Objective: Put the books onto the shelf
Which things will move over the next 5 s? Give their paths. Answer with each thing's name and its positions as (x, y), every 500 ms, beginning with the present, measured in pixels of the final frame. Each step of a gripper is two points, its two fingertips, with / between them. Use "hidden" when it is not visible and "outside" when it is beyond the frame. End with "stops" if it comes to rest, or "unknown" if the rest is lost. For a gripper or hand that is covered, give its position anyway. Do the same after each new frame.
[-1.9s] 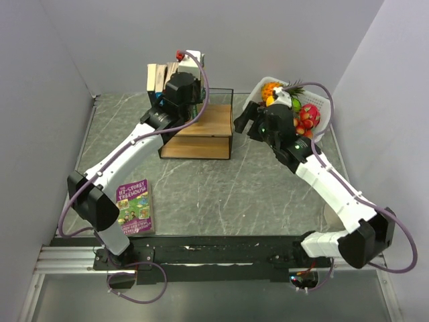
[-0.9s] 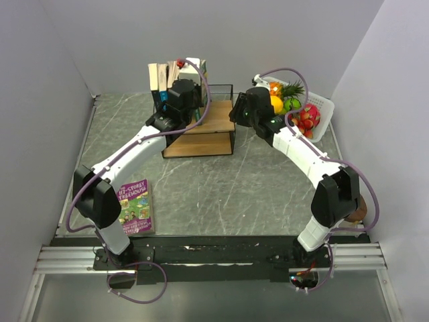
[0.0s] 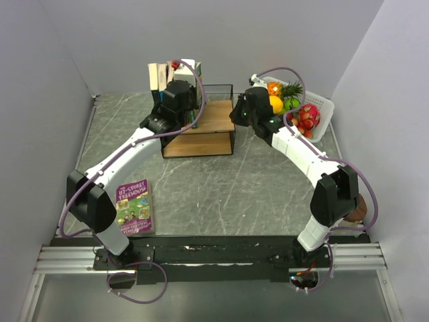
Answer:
green book: (194, 95) (191, 98) (188, 102) (190, 102) (190, 102) (190, 102) (188, 102) (178, 100) (177, 100) (179, 101) (182, 102)
orange book: (184, 93) (180, 95) (176, 97) stops
red book: (173, 92) (170, 94) (166, 95) stops
blue book: (165, 94) (162, 95) (159, 96) stops
dark book: (157, 94) (154, 95) (151, 95) stops
robot's left gripper: (188, 90)/(193, 90) (184, 94)/(189, 94) (176, 97)/(187, 98) (168, 95)/(187, 97) (182, 93)/(191, 93) (212, 109)/(212, 109) (211, 127)/(211, 127) (203, 120)/(203, 120) (203, 119)/(203, 119) (200, 116)/(200, 116) (199, 116)/(199, 116)
robot's right gripper: (231, 115)/(232, 116) (223, 124)/(225, 124) (222, 127)/(223, 127) stops

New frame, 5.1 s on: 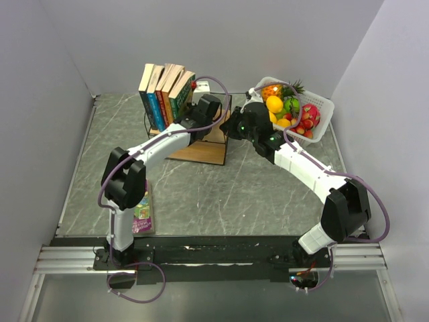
robot's left gripper: (198, 116)/(198, 116) (195, 114)/(195, 114) (195, 113)/(195, 113) (208, 112)/(208, 112) (188, 134)/(188, 134) (169, 142)/(169, 142) (174, 142)/(174, 142) (179, 135)/(179, 135) (181, 132)/(181, 132) stops

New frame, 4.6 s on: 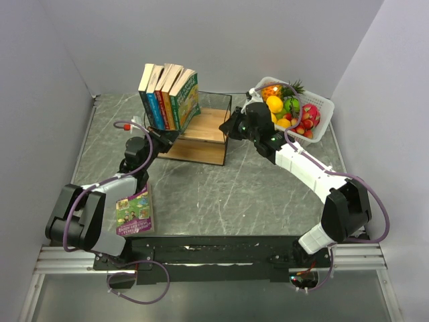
robot's left gripper: (180, 131)/(180, 131) (177, 128)/(177, 128) (157, 133)/(157, 133) (159, 138)/(159, 138) (161, 133)/(161, 133) (163, 130)/(163, 130) (163, 128)/(163, 128) (162, 126)/(162, 126) (154, 128)/(154, 128) (154, 134)/(154, 134) (155, 133)/(155, 133)

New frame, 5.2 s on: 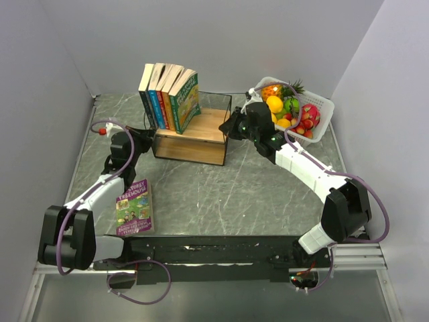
robot's left gripper: (154, 130)/(154, 130) (155, 129)/(155, 129) (155, 128)/(155, 128) (155, 127)/(155, 127) (155, 127)/(155, 127) (159, 118)/(159, 118) (204, 125)/(204, 125) (212, 119)/(212, 119) (202, 108)/(202, 108) (192, 105)/(192, 105) (185, 103)/(185, 103)

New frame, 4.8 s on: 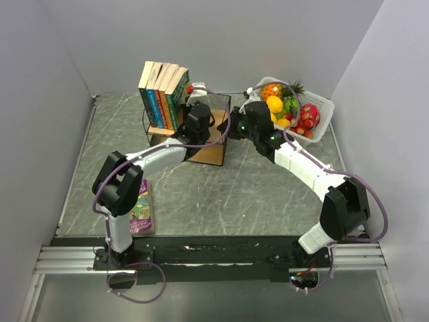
robot's left gripper: (187, 104)/(187, 104) (184, 104)/(184, 104) (186, 104)/(186, 104) (193, 105)/(193, 105) (196, 105)/(196, 105) (175, 125)/(175, 125) (162, 140)/(162, 140) (171, 134)/(171, 134) (174, 131)/(174, 131) stops

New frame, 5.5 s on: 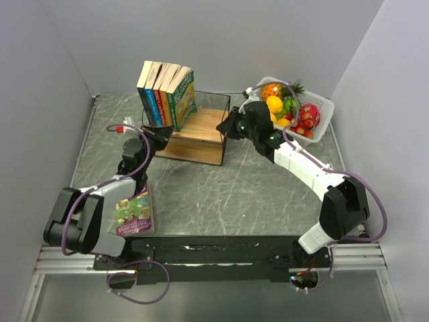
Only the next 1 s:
robot's left gripper: (174, 126)/(174, 126) (171, 128)/(171, 128) (131, 145)/(144, 131)
robot's right gripper: (217, 129)/(219, 129) (215, 142)/(233, 147) (237, 160)/(258, 164)

